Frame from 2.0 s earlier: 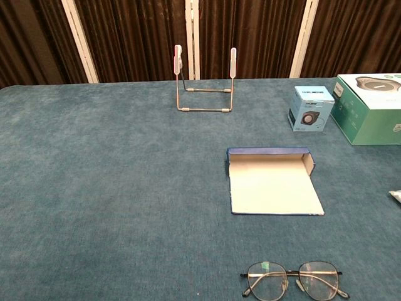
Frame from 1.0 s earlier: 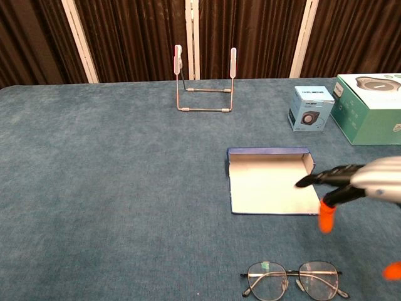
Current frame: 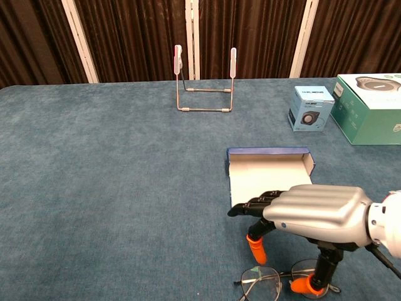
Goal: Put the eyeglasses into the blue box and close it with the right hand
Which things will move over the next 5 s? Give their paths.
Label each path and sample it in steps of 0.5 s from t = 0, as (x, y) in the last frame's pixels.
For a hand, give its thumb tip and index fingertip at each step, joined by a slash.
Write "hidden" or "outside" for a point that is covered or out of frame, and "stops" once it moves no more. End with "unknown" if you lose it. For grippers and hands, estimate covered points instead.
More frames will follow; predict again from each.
thin-framed eyeglasses: (286, 282) (286, 282) (283, 269) (263, 209) (263, 177) (270, 164) (274, 168) (274, 171) (273, 165) stops
right robot hand: (291, 287)/(263, 263) (300, 288)/(281, 272) (291, 272)/(288, 266) (266, 209)/(264, 205) (264, 178)/(263, 174) (273, 164)/(270, 159) (279, 172)/(258, 139) (272, 177)/(240, 128) (269, 169)/(241, 123) (273, 165)/(242, 116) (298, 202)/(261, 159)

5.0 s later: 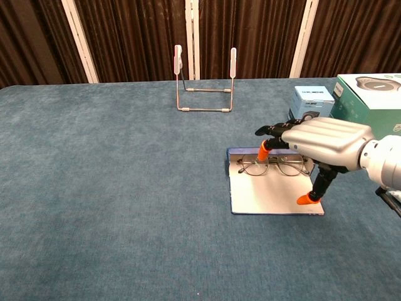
thin-framed eyeglasses: (273, 164) (273, 164) (273, 164) (273, 164) (273, 164) (271, 161) (263, 150) (259, 137) (258, 135) (261, 147) (273, 186)
blue floral glasses box: (274, 179) (274, 179) (274, 179) (274, 179) (274, 179) (272, 176) (265, 161) (260, 143) (260, 140) (263, 152) (273, 184)
right robot hand: (298, 202)/(261, 159) (288, 213)/(255, 176) (280, 218)/(250, 183) (278, 216)/(251, 184) (277, 218)/(251, 186) (278, 212)/(254, 186) (273, 189)/(254, 170) (268, 162)/(255, 147) (266, 149)/(258, 138) (271, 159)/(269, 153) (293, 177)/(288, 172)

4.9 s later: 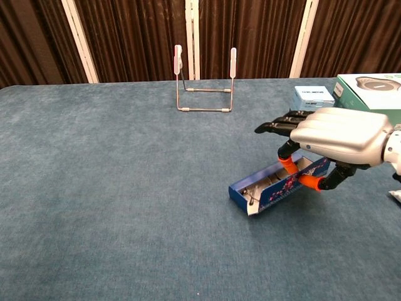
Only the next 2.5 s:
blue floral glasses box: (278, 184) (254, 187) (242, 191) (242, 191) (242, 191) (249, 197)
right robot hand: (300, 179)/(295, 173) (265, 172)/(260, 166) (257, 185)/(199, 134) (264, 190)/(204, 136) (271, 212)/(208, 165) (265, 213)/(228, 188)

